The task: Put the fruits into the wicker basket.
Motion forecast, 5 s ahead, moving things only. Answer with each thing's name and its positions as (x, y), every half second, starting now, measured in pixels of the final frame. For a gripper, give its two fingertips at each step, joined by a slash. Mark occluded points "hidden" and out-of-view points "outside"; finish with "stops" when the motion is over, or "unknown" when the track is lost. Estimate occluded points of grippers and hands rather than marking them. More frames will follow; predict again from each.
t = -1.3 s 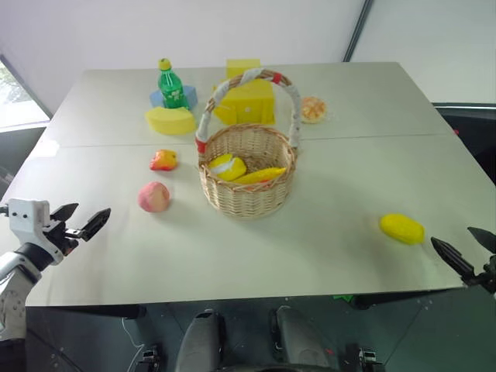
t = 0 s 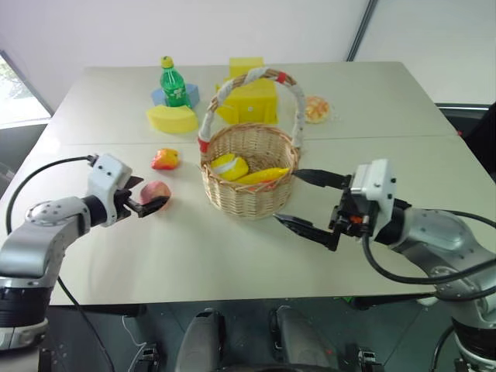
pink peach: (154, 197) (153, 196) (204, 170) (250, 159) (260, 164) stops
red-yellow fruit: (164, 160) (164, 160) hidden (164, 160) (164, 160) (164, 160) (164, 160) (181, 156) (230, 161) (256, 171) (254, 176)
left gripper: (144, 179)/(170, 197) (149, 181)/(170, 197) (202, 153)/(221, 175) (236, 134)/(257, 162) (162, 139)/(186, 160) (147, 147)/(171, 164) (158, 150)/(177, 164) (184, 143)/(198, 164) (234, 137)/(252, 168) (272, 159)/(289, 198) (282, 179)/(294, 221)
right gripper: (291, 172)/(273, 215) (277, 178)/(260, 221) (282, 171)/(264, 213) (290, 165)/(270, 204) (290, 164)/(270, 204) (279, 162)/(260, 203) (277, 161)/(257, 204) (279, 162)/(259, 204) (291, 161)/(270, 200) (360, 186)/(337, 218) (407, 209)/(382, 236)

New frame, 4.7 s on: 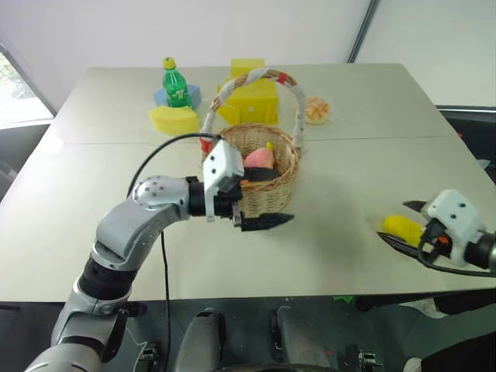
pink peach: (258, 162) (258, 162) (251, 161) (257, 162) (262, 161) (260, 160) (261, 158) (354, 137) (395, 143) (401, 149) (404, 152)
red-yellow fruit: (256, 175) (253, 176) (246, 176) (253, 176) (257, 177) (255, 176) (254, 173) (335, 144) (372, 141) (379, 144) (381, 145)
yellow mango: (402, 229) (402, 229) (372, 191) (275, 151) (246, 148) (246, 146) (246, 148) (338, 123) (379, 127) (384, 133) (386, 135)
wicker basket: (248, 159) (248, 159) (248, 159) (248, 159) (248, 159) (248, 159) (250, 156) (343, 126) (383, 128) (388, 133) (390, 135)
yellow banana: (255, 169) (255, 169) (255, 169) hidden (255, 169) (255, 169) hidden hidden hidden (391, 149) (391, 149)
yellow fruit with white band: hidden hidden (227, 167) (227, 167) (227, 167) (224, 166) (224, 163) (312, 129) (352, 128) (358, 133) (360, 135)
left gripper: (281, 174)/(295, 216) (282, 182)/(293, 224) (242, 164)/(255, 201) (206, 159)/(223, 190) (208, 155)/(227, 185) (215, 149)/(234, 179) (213, 149)/(235, 176) (218, 150)/(239, 177) (205, 157)/(226, 180) (174, 170)/(197, 186) (153, 183)/(178, 195)
right gripper: (402, 203)/(377, 232) (410, 212)/(386, 239) (375, 181)/(360, 201) (286, 134)/(273, 167) (282, 122)/(261, 163) (301, 123)/(274, 148) (304, 127)/(286, 133) (393, 114)/(382, 134) (409, 135)/(393, 153) (373, 159)/(352, 175) (338, 169)/(319, 184)

